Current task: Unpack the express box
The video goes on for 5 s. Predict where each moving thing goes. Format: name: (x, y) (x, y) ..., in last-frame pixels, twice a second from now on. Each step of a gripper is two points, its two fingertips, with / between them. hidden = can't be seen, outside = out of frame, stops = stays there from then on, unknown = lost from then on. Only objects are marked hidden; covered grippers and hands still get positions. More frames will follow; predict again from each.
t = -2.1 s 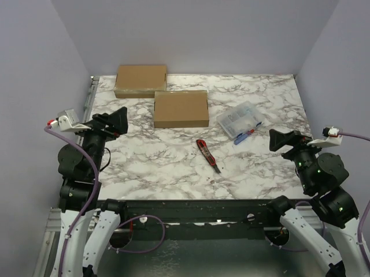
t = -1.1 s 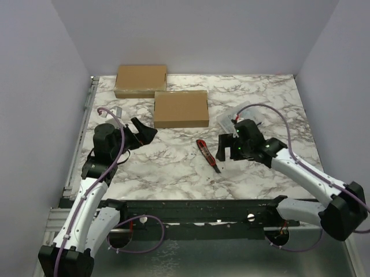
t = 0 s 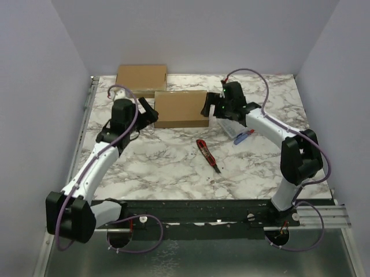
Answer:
brown cardboard box: (182, 109) (182, 109) (179, 109) (171, 107) (169, 123) (173, 139) (174, 139) (176, 139) (177, 138) (176, 137) (174, 134)
left gripper: (142, 98)/(158, 115) (146, 81)/(159, 100) (154, 79)/(164, 97) (148, 75)/(159, 93) (145, 88)/(154, 108) (144, 108)/(155, 128) (142, 127)/(159, 146) (148, 128)/(166, 145) (153, 129)/(173, 145) (152, 129)/(172, 144) (150, 129)/(170, 143)
right gripper: (202, 114)/(214, 116) (200, 95)/(213, 98) (197, 97)/(209, 100) (194, 101)/(204, 105) (185, 118)/(194, 126) (184, 128)/(196, 133) (198, 111)/(215, 114) (196, 122)/(212, 125) (195, 132)/(210, 136) (199, 134)/(210, 139) (196, 133)/(206, 137)

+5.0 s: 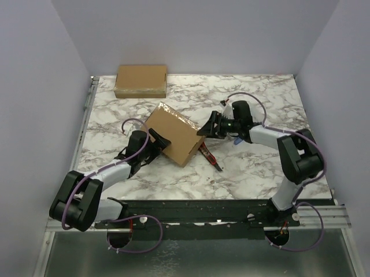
brown cardboard box: (174, 134) (168, 125) (163, 128) stops
red utility knife: (208, 155) (208, 155) (208, 155) (208, 155) (209, 155) (214, 155) (214, 156) (214, 156) (214, 156) (219, 129) (221, 119)
left gripper: (150, 129)/(171, 143) (149, 128)/(167, 142) (139, 131)/(160, 144) (130, 132)/(153, 144) (134, 123)/(159, 136) (148, 117)/(175, 134) (180, 120)/(204, 137) (167, 125)/(192, 139) (176, 125)/(197, 141) (186, 121)/(207, 139) (208, 123)/(223, 138)
right gripper: (197, 133)/(207, 137) (182, 136)/(191, 146) (188, 140)/(198, 147) (203, 139)/(215, 141) (200, 152)/(209, 151) (213, 145)/(221, 147) (228, 118)/(235, 130) (203, 145)/(214, 143) (208, 152)/(217, 149) (213, 121)/(223, 126) (218, 112)/(227, 121)

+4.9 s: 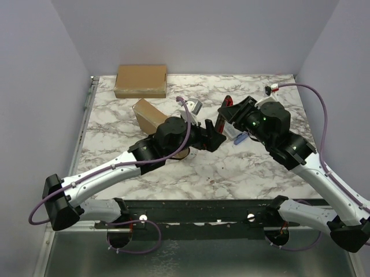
red utility knife: (223, 118) (217, 126) (198, 129) (187, 123) (185, 119) (189, 124) (193, 132) (190, 129) (187, 126) (186, 124) (189, 124)
left gripper: (209, 119)/(225, 138) (207, 137)/(213, 140) (188, 140)/(195, 144) (180, 132)/(186, 134) (179, 127)/(185, 130) (178, 130)/(190, 135) (177, 134)/(198, 144) (177, 134)/(194, 142) (177, 135)/(191, 140) (173, 134)/(186, 138) (155, 125)/(171, 135)
right gripper: (219, 110)/(227, 119) (214, 119)/(225, 128) (203, 133)/(220, 144) (190, 114)/(201, 122) (183, 107)/(191, 116) (184, 115)/(195, 125) (187, 124)/(202, 136) (181, 120)/(197, 131) (175, 116)/(192, 127) (171, 113)/(189, 123) (179, 111)/(193, 123)

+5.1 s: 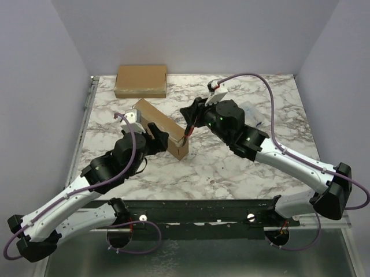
red utility knife: (190, 125) (187, 119) (186, 119) (185, 121) (187, 122) (187, 122) (187, 122) (186, 123) (183, 126) (176, 131) (178, 129)
left gripper: (151, 123)/(168, 134) (150, 116)/(169, 132) (153, 119)/(173, 135) (153, 120)/(174, 137) (153, 121)/(175, 138) (153, 122)/(175, 138) (153, 122)/(175, 138) (153, 122)/(175, 138) (151, 123)/(174, 138) (144, 128)/(169, 140) (137, 130)/(163, 140)
right gripper: (181, 110)/(194, 123) (178, 107)/(190, 120) (176, 107)/(188, 121) (176, 109)/(188, 123) (179, 110)/(190, 124) (178, 110)/(190, 125) (178, 110)/(190, 125) (177, 110)/(189, 125) (174, 113)/(186, 128) (169, 118)/(179, 133) (172, 116)/(181, 132)

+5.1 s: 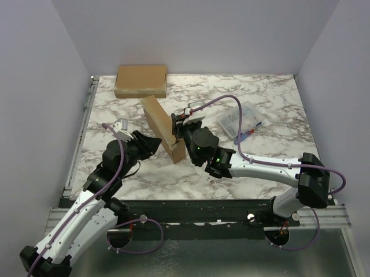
brown cardboard box: (163, 129) (164, 128) (164, 128) (166, 129) (167, 130) (167, 131) (173, 139) (187, 154) (190, 158) stops
red utility knife: (178, 129) (177, 128) (176, 130) (176, 130) (185, 137) (193, 145) (199, 147) (215, 149) (204, 114) (184, 103) (175, 104)
left gripper: (136, 130)/(161, 140) (149, 131)/(172, 144) (152, 130)/(174, 143) (151, 127)/(172, 141) (152, 102)/(169, 120) (153, 78)/(165, 98) (159, 83)/(171, 104) (169, 100)/(183, 121) (148, 92)/(168, 112) (144, 105)/(166, 125) (148, 113)/(170, 133)
right gripper: (172, 116)/(181, 132) (171, 115)/(180, 131) (169, 117)/(179, 132) (170, 119)/(179, 132) (179, 128)/(189, 137) (189, 136)/(198, 142) (193, 137)/(204, 142) (210, 140)/(220, 144) (199, 107)/(209, 110) (178, 98)/(189, 100) (167, 100)/(179, 101)

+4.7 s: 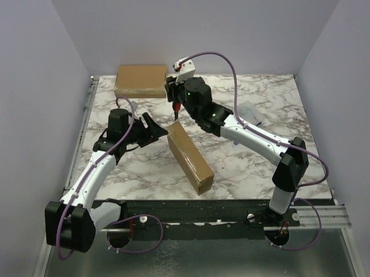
brown cardboard box: (190, 158) (190, 158) (190, 158) (190, 158) (192, 158) (195, 153) (193, 155) (193, 158) (193, 161) (195, 160) (199, 156)
red utility knife: (176, 103) (173, 105) (174, 106) (174, 107) (172, 111) (169, 114) (169, 114) (172, 115) (174, 115) stops
left gripper: (146, 113)/(168, 133) (150, 113)/(171, 133) (150, 114)/(172, 134) (150, 114)/(172, 134) (149, 114)/(172, 134) (148, 113)/(171, 131) (141, 117)/(165, 133) (140, 116)/(164, 132) (140, 115)/(163, 131) (145, 114)/(167, 131) (154, 112)/(174, 130)
right gripper: (169, 98)/(180, 99) (166, 102)/(177, 102) (166, 102)/(178, 103) (166, 104)/(178, 105) (164, 108)/(176, 108) (161, 112)/(173, 112) (162, 113)/(173, 113) (164, 113)/(175, 113) (166, 113)/(177, 113) (167, 113)/(179, 114) (167, 116)/(178, 116)

